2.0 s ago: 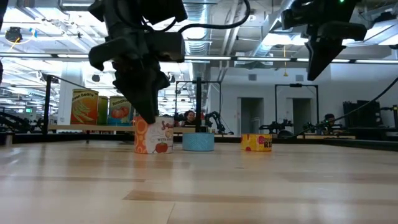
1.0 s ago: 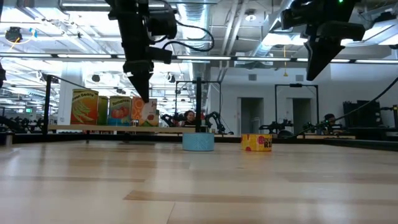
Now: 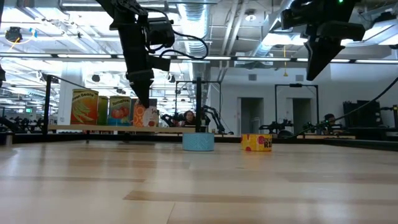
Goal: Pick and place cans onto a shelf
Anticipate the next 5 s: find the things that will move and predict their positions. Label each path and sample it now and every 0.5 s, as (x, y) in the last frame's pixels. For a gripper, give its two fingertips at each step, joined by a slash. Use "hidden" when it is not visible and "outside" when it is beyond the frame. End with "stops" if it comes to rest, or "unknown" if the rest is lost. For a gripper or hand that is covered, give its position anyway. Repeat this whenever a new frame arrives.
short light blue can: (198, 142) (198, 142) (198, 142) (198, 142) (198, 142) (198, 142) (198, 142) (191, 132) (181, 114) (176, 108) (177, 117)
robot's left gripper: (147, 106)/(147, 107) (156, 88)/(157, 89) (149, 106)/(149, 107) (146, 106)/(145, 107) (147, 102)/(147, 103) (197, 95)/(196, 95) (195, 132)/(193, 134) (190, 140)/(190, 140) (181, 94)/(181, 94) (179, 101)/(179, 101) (179, 114)/(179, 114)
robot's right gripper: (310, 79)/(309, 79) (310, 79)/(309, 79) (309, 79)/(309, 79) (309, 79)/(309, 78) (312, 78)/(311, 78) (320, 79)/(319, 78) stops

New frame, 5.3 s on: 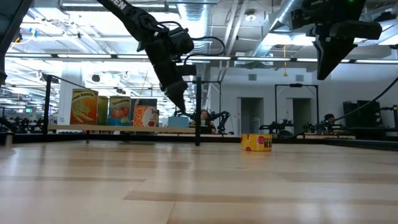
yellow pineapple rings can: (256, 142) (256, 142) (256, 142) (256, 142) (224, 142) (216, 142) (206, 142) (194, 142) (178, 115) (177, 103) (178, 108)
robot's left gripper: (184, 110)/(185, 110) (178, 91)/(180, 90) (191, 75)/(191, 73) (138, 88)/(138, 88) (136, 85)/(136, 86) (205, 84)/(206, 84) (217, 107)/(217, 106) (212, 140)/(212, 142) (174, 116)/(174, 116) (178, 95)/(178, 95) (180, 113)/(180, 113)
robot's right gripper: (321, 79)/(320, 78) (321, 79)/(320, 78) (296, 75)/(296, 75) (284, 124)/(284, 123) (244, 118)/(244, 118) (307, 39)/(307, 40) (333, 16)/(332, 17) (335, 26)/(334, 27) (337, 30)/(335, 30) (337, 31)/(336, 32) (339, 32)/(338, 33)

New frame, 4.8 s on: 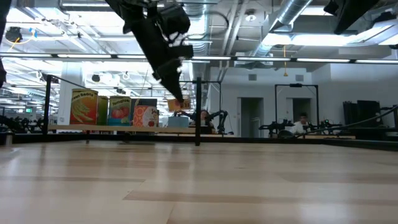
yellow pineapple rings can: (179, 105) (177, 112) (176, 120) (175, 121) (173, 121) (173, 121) (176, 121) stops
robot's left gripper: (182, 98)/(182, 98) (179, 118)/(179, 118) (176, 119)/(177, 119) (180, 118)/(180, 119) (178, 107)/(180, 108) (173, 106)/(174, 107) (175, 118)/(176, 119) (179, 116)/(179, 118) (174, 99)/(175, 100) (143, 62)/(143, 62) (119, 33)/(118, 31)
robot's right gripper: (339, 32)/(338, 33) (339, 33)/(338, 33) (340, 33)/(339, 33) (340, 33)/(339, 33) (341, 33)/(340, 34) (347, 34)/(346, 34) (357, 36)/(356, 37) (361, 45)/(359, 46) (361, 45)/(359, 46) (326, 42)/(326, 42) (321, 43)/(320, 43)

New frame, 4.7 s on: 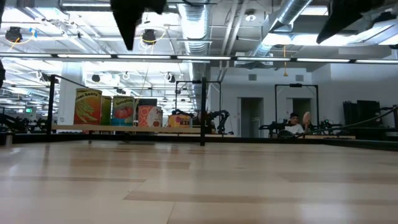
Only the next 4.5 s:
robot's left gripper: (131, 52)/(130, 52) (114, 22)/(113, 20) outside (102, 31)/(98, 26) (92, 37)/(87, 32) (99, 44)/(95, 40) (93, 72)/(89, 69) (91, 75)/(87, 72) stops
robot's right gripper: (318, 41)/(318, 41) (323, 40)/(322, 40) (327, 11)/(324, 13) (335, 33)/(332, 35) (340, 49)/(337, 51) (319, 51)/(317, 53) (314, 55)/(313, 57) stops

